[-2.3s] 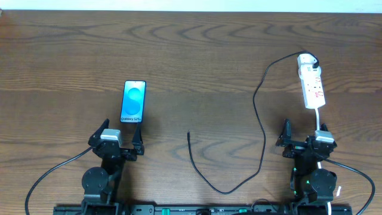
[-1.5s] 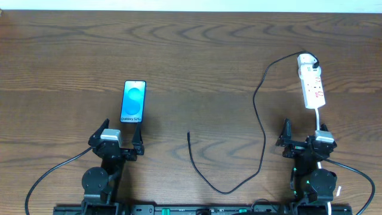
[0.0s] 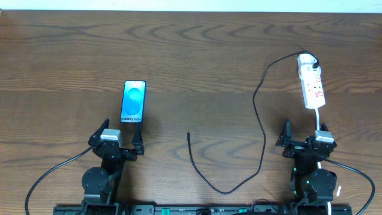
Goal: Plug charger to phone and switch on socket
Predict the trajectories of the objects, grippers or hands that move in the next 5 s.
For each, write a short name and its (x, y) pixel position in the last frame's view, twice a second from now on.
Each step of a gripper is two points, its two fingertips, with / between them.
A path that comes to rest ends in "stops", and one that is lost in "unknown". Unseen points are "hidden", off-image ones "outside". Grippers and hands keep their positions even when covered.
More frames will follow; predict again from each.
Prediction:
robot's left gripper: (108, 122)/(138, 125) (108, 122)/(138, 125) (108, 120)/(138, 124) (101, 120)/(133, 122) (88, 110)/(123, 112) (90, 81)/(125, 84) (92, 50)/(127, 56) (100, 46)/(132, 53) (106, 49)/(136, 56) (108, 62)/(135, 66) (111, 66)/(138, 70)

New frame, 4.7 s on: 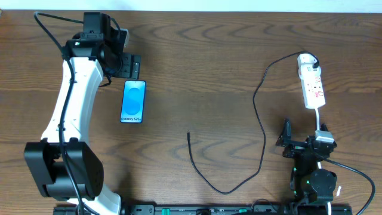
robot's left gripper: (110, 65)/(137, 69) (122, 67)/(128, 68) (110, 70)/(140, 70) (114, 79)/(142, 79) (119, 93)/(145, 92) (120, 96)/(146, 95) (118, 95)/(144, 96) (118, 99)/(144, 100) (116, 92)/(143, 93) (117, 98)/(144, 99) (118, 100)/(144, 100)

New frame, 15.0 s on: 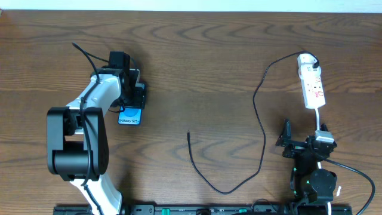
blue-screen smartphone: (131, 103) (136, 95) (164, 74) (176, 44) (178, 45) stops
robot's left gripper: (123, 102)/(141, 104) (126, 97)/(145, 99) (159, 77)/(171, 70) (175, 50)/(176, 35) (180, 53)/(176, 30) (180, 53)/(176, 30) (178, 56)/(174, 32) stops

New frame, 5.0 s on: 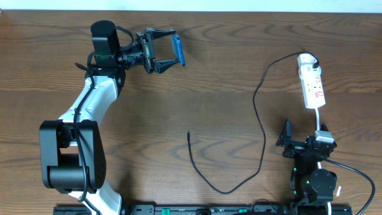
blue-screen smartphone: (178, 47) (169, 37) (160, 28) (151, 19) (150, 19) (151, 19) (153, 22) (163, 27) (174, 31) (177, 32) (184, 33)
robot's left gripper: (179, 56)/(175, 33) (168, 44)/(169, 27) (155, 30)/(155, 13) (152, 27)/(149, 9) (151, 27)/(149, 9) (152, 27)/(149, 9) (154, 29)/(152, 11) (163, 35)/(162, 17) (174, 39)/(174, 21) (174, 38)/(175, 21) (183, 41)/(185, 23)
robot's right gripper: (288, 120)/(321, 125) (288, 120)/(321, 125) (288, 120)/(321, 125) (289, 118)/(322, 123) (279, 119)/(310, 122) (270, 96)/(301, 92) (239, 61)/(260, 44) (202, 76)/(216, 51) (197, 74)/(213, 49) (190, 64)/(210, 40) (184, 61)/(204, 40)

